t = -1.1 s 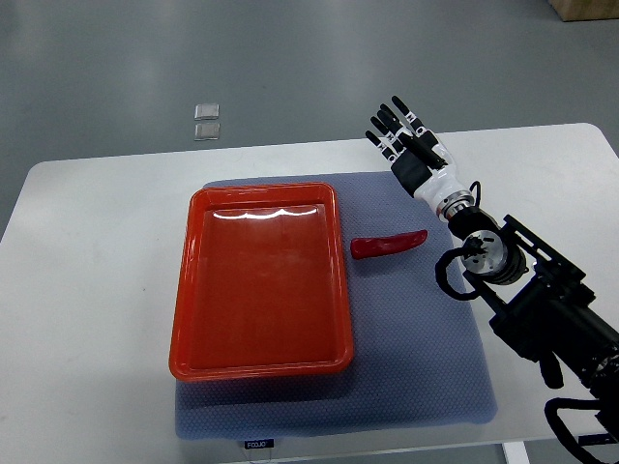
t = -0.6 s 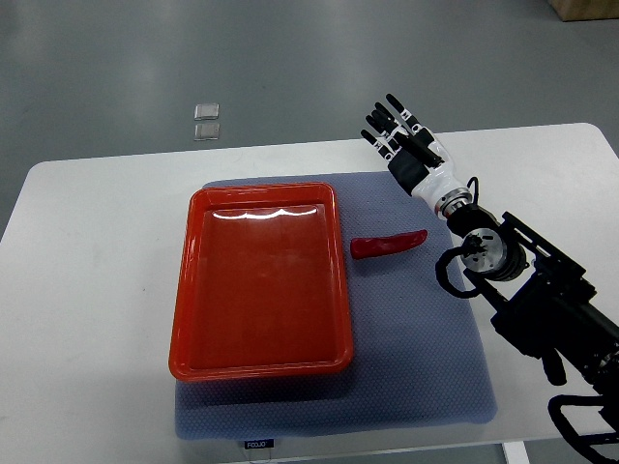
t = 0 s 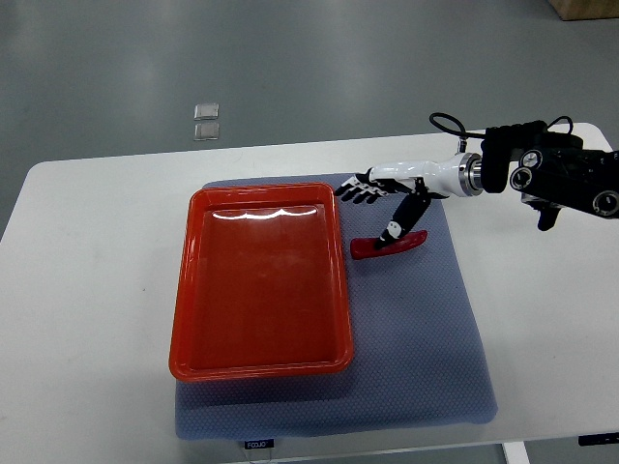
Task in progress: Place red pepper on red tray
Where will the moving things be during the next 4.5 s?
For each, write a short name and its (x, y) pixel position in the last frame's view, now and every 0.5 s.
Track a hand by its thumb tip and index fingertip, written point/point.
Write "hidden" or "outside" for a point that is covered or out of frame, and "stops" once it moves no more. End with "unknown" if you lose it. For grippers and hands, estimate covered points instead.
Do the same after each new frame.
red pepper: (388, 245) (388, 245) (388, 246) (391, 245) (365, 217) (307, 195) (275, 223) (284, 244) (294, 258) (294, 258)
black and white robot hand: (379, 243)/(341, 197) (389, 259)/(353, 219) (397, 270)/(364, 238) (395, 259)/(373, 240) (368, 229)/(349, 210) (311, 208)/(291, 188) (278, 235)/(260, 216) (285, 256)/(269, 237) (280, 258)/(246, 212) (285, 109)/(301, 103)

